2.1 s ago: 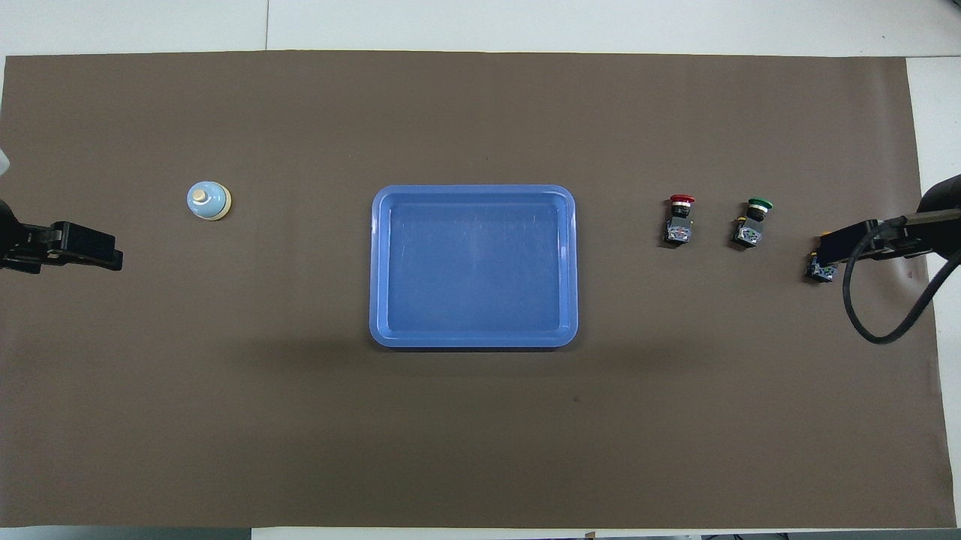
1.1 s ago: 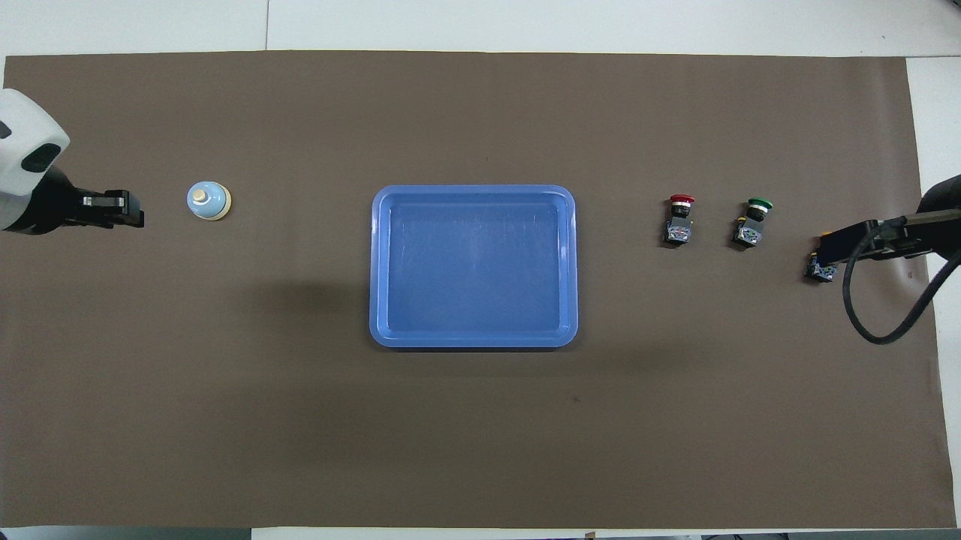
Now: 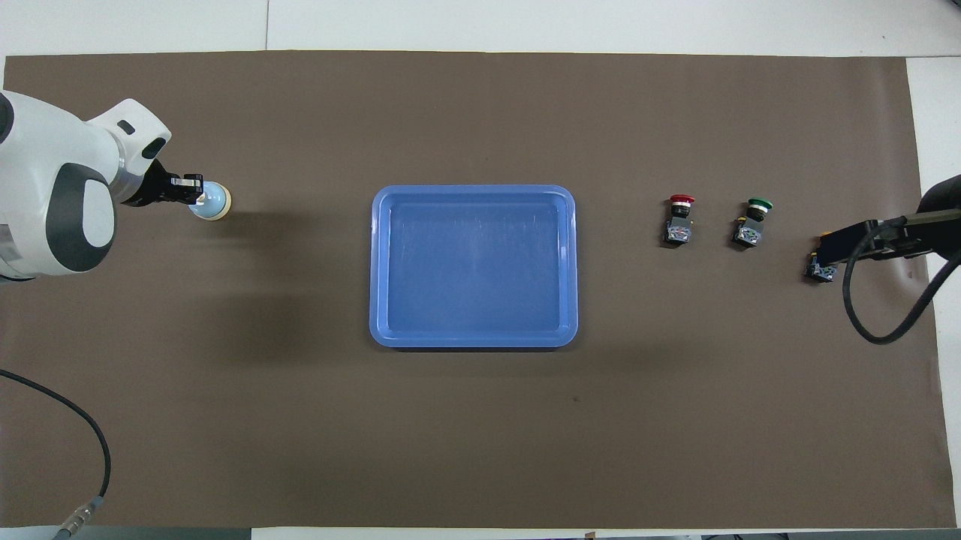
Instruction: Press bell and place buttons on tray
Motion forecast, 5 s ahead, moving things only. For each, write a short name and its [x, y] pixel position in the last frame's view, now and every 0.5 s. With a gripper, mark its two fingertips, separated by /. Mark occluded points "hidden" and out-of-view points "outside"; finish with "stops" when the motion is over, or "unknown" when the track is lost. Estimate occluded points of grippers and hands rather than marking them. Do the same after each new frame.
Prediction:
left gripper: [203, 187]/[201, 198] [204, 182]/[203, 192] [209, 179]/[207, 188] [204, 182]/[203, 193] [98, 218]/[96, 233] [97, 245]/[96, 261] [111, 258]/[110, 273] stops
right gripper: [820, 241]/[820, 261] [820, 241]/[820, 261] [820, 241]/[820, 261] [820, 241]/[820, 261] [820, 241]/[820, 261] [820, 243]/[821, 263] [821, 247]/[823, 267] [809, 243]/[809, 262] [712, 239]/[714, 257] [673, 228]/[687, 237] [663, 229]/[695, 232]

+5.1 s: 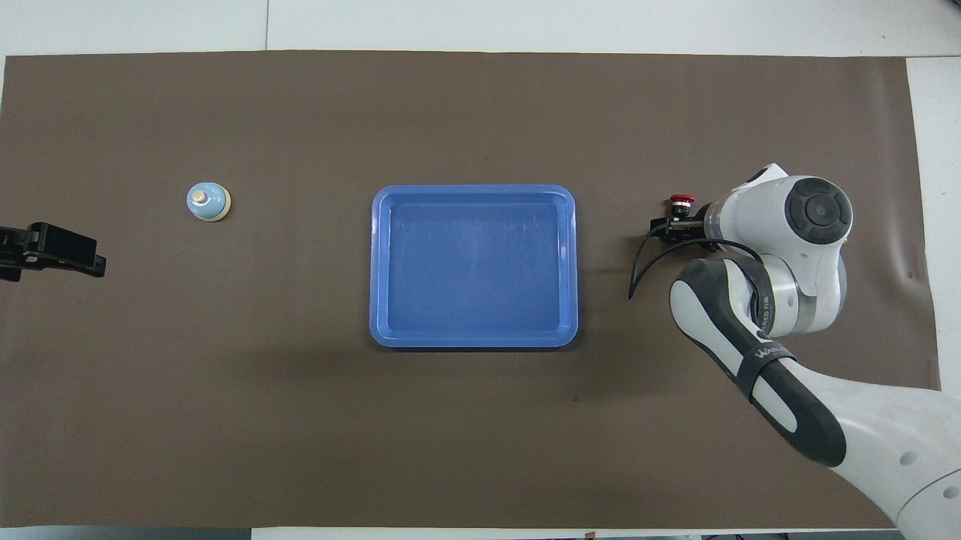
red push button: [680, 220] [683, 220] [678, 212] [618, 217] [551, 244] [532, 264] stops
right gripper: [662, 229]/[697, 231] [671, 228]/[695, 230] [666, 220]/[690, 221] [605, 226]/[630, 225] [539, 253]/[563, 252] [520, 273]/[544, 272] [515, 278]/[547, 276] [535, 255]/[568, 257] [632, 218]/[661, 226] [722, 206]/[752, 216] [733, 215]/[766, 226]

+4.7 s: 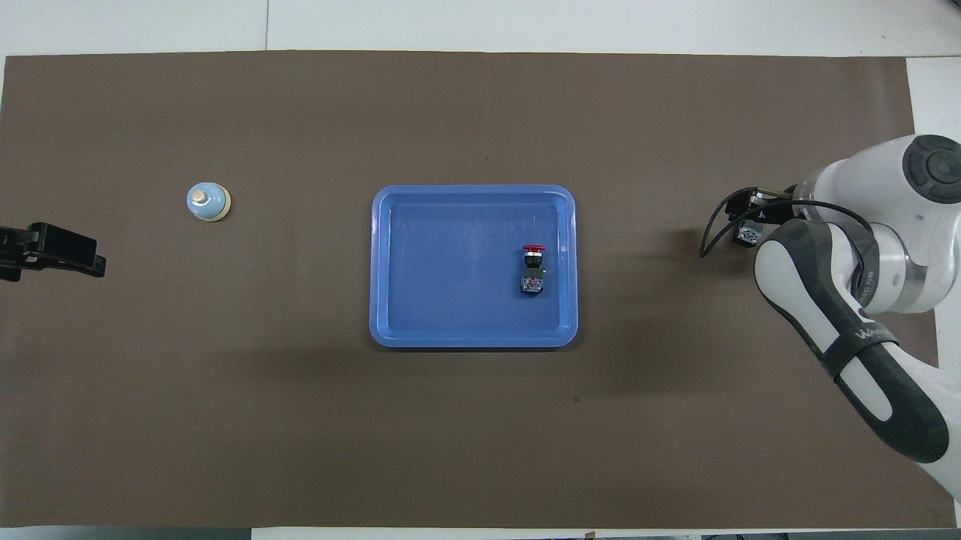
green push button: [752, 224] [752, 223] [750, 222] [742, 220] [690, 206] [547, 239] [472, 260] [473, 266] [476, 274] stops
right gripper: [734, 210]/[767, 220] [732, 219]/[765, 231] [737, 224]/[760, 233] [728, 222]/[751, 231] [676, 208]/[699, 217] [532, 241]/[556, 250] [457, 262]/[481, 271] [459, 268]/[483, 277] [459, 276]/[488, 286] [485, 222]/[517, 234] [641, 177]/[671, 189]

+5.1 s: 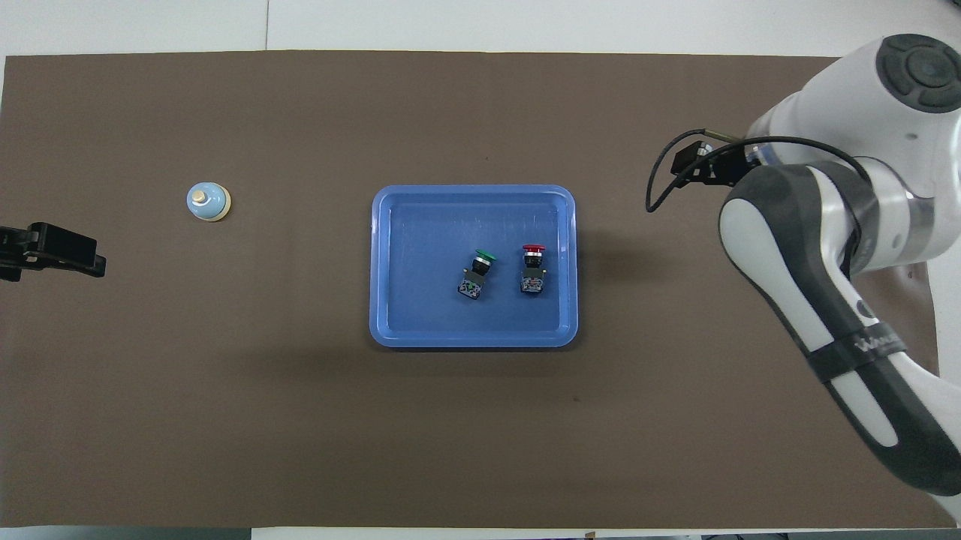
yellow push button: hidden [826, 258] [826, 258] [826, 258] [820, 255] [795, 238] [681, 221] [530, 259] hidden hidden hidden
right gripper: [683, 165]/[712, 177] [794, 200]/[823, 212] [811, 239]/[842, 250] [805, 252]/[840, 262] [805, 257]/[830, 265] [781, 241]/[805, 249] [668, 225]/[692, 231] [517, 262]/[542, 268] [417, 288]/[441, 293] [409, 293]/[433, 297] [409, 297]/[433, 300]

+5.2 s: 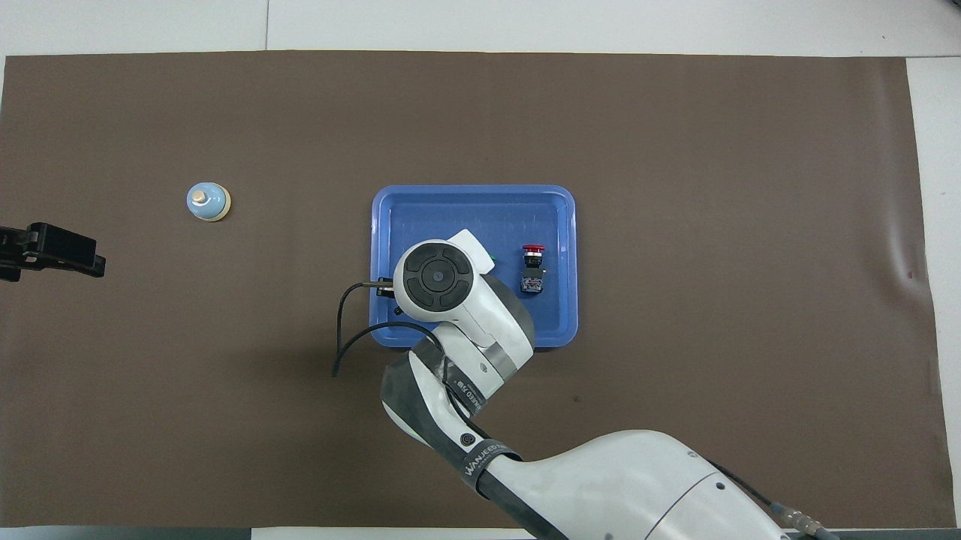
left gripper: [105, 260]/[104, 274] [104, 260]/[102, 274] [103, 260]/[102, 274] [101, 260]/[99, 274] [101, 260]/[99, 274] [101, 260]/[99, 274] [101, 260]/[99, 274] [101, 260]/[99, 274] [103, 260]/[101, 276] [130, 241]/[129, 255] [168, 216]/[166, 229]
right gripper: [410, 299]/[434, 301] [409, 275]/[443, 281] [418, 244]/[451, 250] [529, 187]/[554, 198] [646, 173]/[655, 193] [738, 210]/[743, 234] [782, 242]/[785, 267] [786, 248]/[789, 274] [785, 246]/[788, 273] [792, 244]/[793, 272] [796, 243]/[796, 272]

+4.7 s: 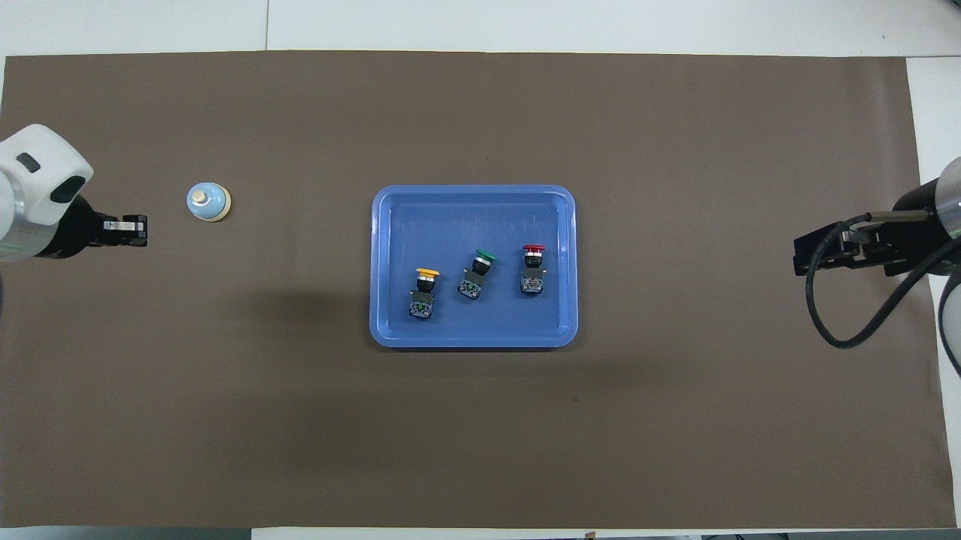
left gripper: [146, 229]/[146, 243] [187, 204]/[184, 216] [209, 193]/[207, 204] [210, 187]/[207, 197] [208, 185]/[203, 197] [164, 193]/[161, 205] [154, 191]/[151, 204] [146, 188]/[144, 202] [127, 218]/[125, 233] [117, 237]/[115, 252] [112, 246]/[110, 261]

